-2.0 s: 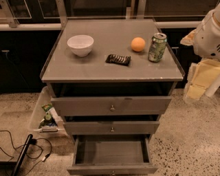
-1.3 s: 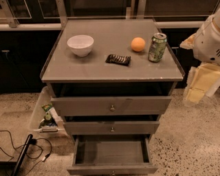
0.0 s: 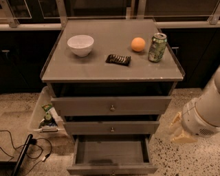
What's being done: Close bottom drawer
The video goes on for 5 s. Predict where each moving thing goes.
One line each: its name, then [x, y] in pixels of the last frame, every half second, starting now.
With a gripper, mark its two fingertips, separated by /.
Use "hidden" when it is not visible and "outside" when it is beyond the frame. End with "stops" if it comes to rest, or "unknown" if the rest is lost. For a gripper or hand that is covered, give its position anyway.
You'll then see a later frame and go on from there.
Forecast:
robot gripper with yellow fingers: [168, 132]/[170, 140] [162, 143]/[164, 148] [151, 164]/[152, 168] [145, 174]/[146, 175] [142, 175]/[144, 175] [139, 175]/[140, 175] [142, 171]/[143, 174] [142, 169]/[143, 171] [144, 163]/[145, 165] [142, 165]/[143, 167] [142, 169]/[143, 172]

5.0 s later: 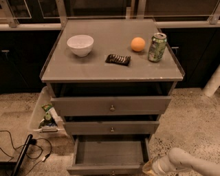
gray wooden drawer: [112, 155] [112, 155] [112, 155] [112, 155] [112, 155] [112, 153] [112, 146] [112, 143] [112, 141] [111, 138] [111, 135]
robot gripper with yellow fingers: [142, 169]/[143, 172] [141, 171]/[142, 173] [139, 173]/[140, 175] [138, 175]/[139, 175] [138, 175]/[139, 175] [138, 168]/[141, 175] [139, 157]/[140, 175] [132, 154]/[132, 165] [130, 152]/[131, 154] [130, 147]/[131, 163] [132, 141]/[133, 168]

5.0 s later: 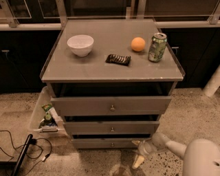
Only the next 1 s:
robot gripper with yellow fingers: [132, 141]/[133, 168] [134, 143]/[136, 170] [141, 148]/[143, 175]

